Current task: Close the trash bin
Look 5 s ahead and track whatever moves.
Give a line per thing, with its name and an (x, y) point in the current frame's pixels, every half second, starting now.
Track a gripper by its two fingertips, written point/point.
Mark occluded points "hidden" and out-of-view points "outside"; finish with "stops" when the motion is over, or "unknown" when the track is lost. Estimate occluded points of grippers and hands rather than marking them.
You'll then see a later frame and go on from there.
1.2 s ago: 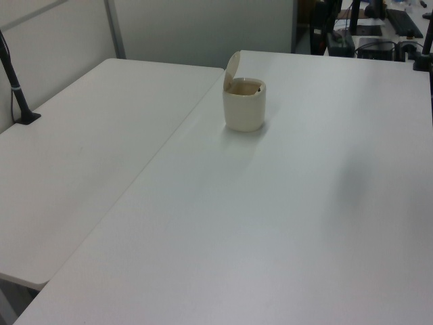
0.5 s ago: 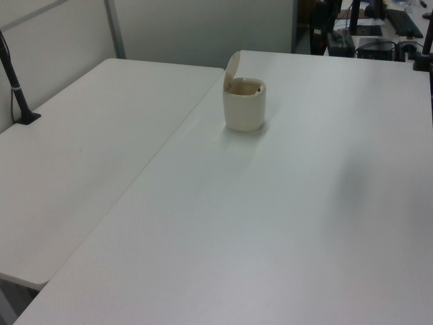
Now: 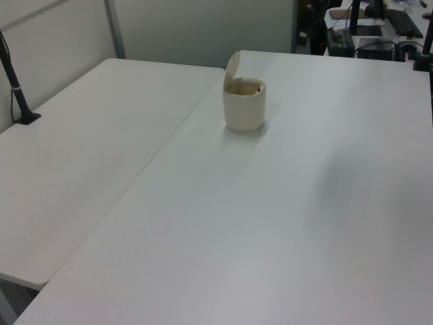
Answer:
cream trash bin lid: (232, 70) (232, 70) (232, 70) (232, 70) (232, 70) (233, 70) (236, 73) (241, 78) (243, 85) stops
gripper: (309, 37)/(300, 45) (261, 45)/(261, 46) (234, 41)/(234, 41) (223, 47)/(223, 47) (225, 52)/(225, 52) (234, 50)/(234, 50) (239, 61)/(239, 61) (248, 72)/(247, 72) (254, 79)/(254, 79) (256, 86)/(256, 86) (257, 84)/(256, 84)

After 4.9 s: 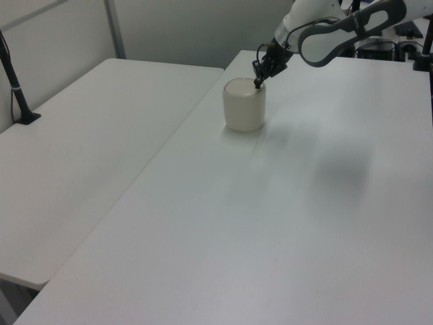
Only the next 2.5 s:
gripper: (256, 85)/(256, 85) (257, 84)/(257, 84) (257, 79)/(257, 79) (271, 57)/(270, 57) (293, 51)/(279, 51) (305, 46)/(282, 48)

